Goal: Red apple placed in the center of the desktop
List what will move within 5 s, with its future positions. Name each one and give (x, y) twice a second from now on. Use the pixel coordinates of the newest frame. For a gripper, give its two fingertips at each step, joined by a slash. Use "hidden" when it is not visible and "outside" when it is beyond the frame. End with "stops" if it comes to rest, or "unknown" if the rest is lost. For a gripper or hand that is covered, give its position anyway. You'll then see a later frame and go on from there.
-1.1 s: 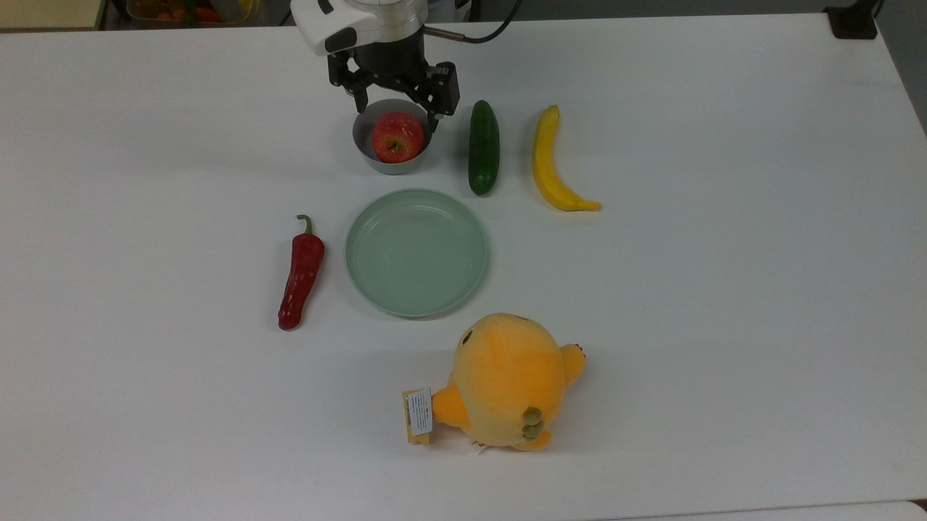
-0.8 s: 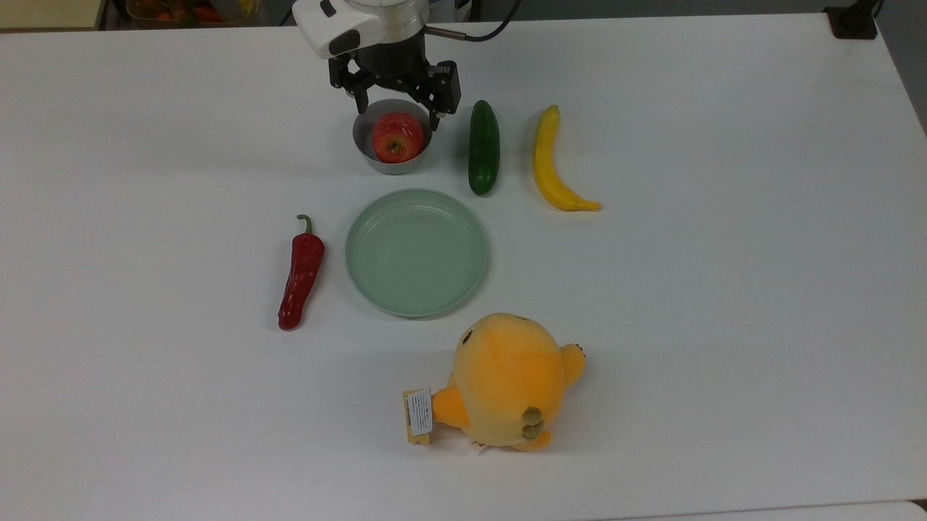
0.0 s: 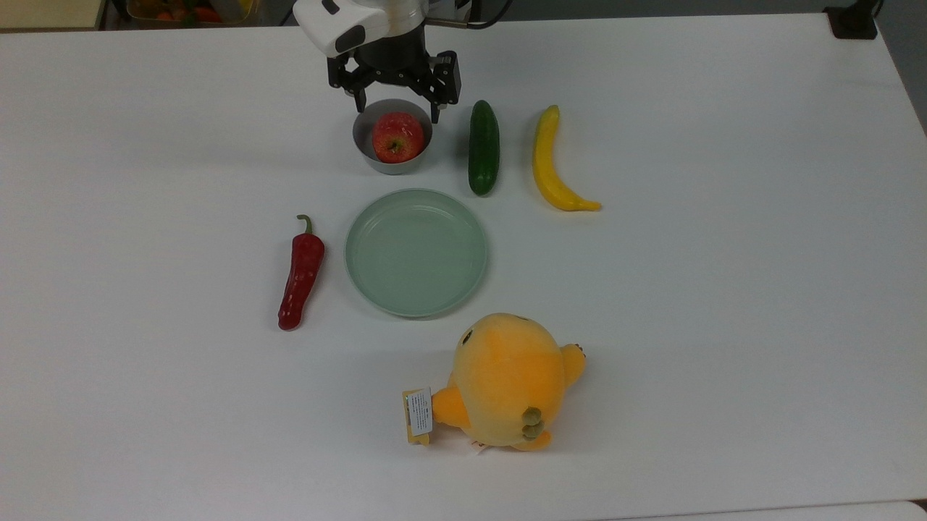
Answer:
red apple: (397, 137) (397, 137) (397, 137) (395, 138) (390, 140) (390, 138) (390, 126) (420, 130) (470, 168) (515, 211) (517, 216)
gripper: (365, 107)/(432, 117) (364, 106)/(429, 109) (364, 108)/(425, 107) (361, 128)/(420, 127) (369, 133)/(411, 132) (369, 132)/(411, 132) (364, 114)/(408, 114) (393, 115)/(440, 113) (455, 159)/(501, 153) (493, 205)/(536, 198) (499, 210)/(540, 202)

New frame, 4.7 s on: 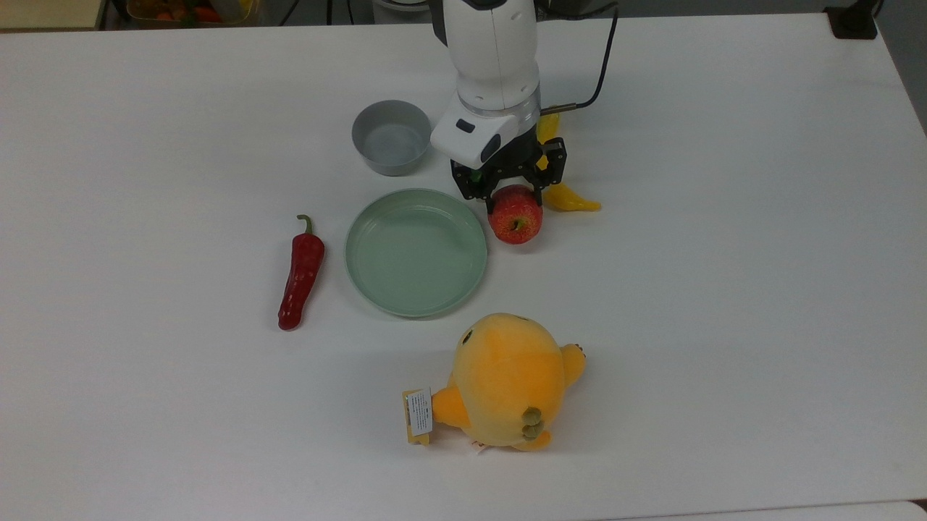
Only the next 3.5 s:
red apple: (516, 214) (518, 216) (548, 224) (560, 229) (548, 227) stops
gripper: (493, 208)/(536, 201) (500, 210)/(542, 202) (485, 210)/(547, 198) (484, 209)/(547, 198) (467, 182)/(536, 175) (403, 114)/(476, 116) (360, 101)/(431, 108) (355, 99)/(425, 107)

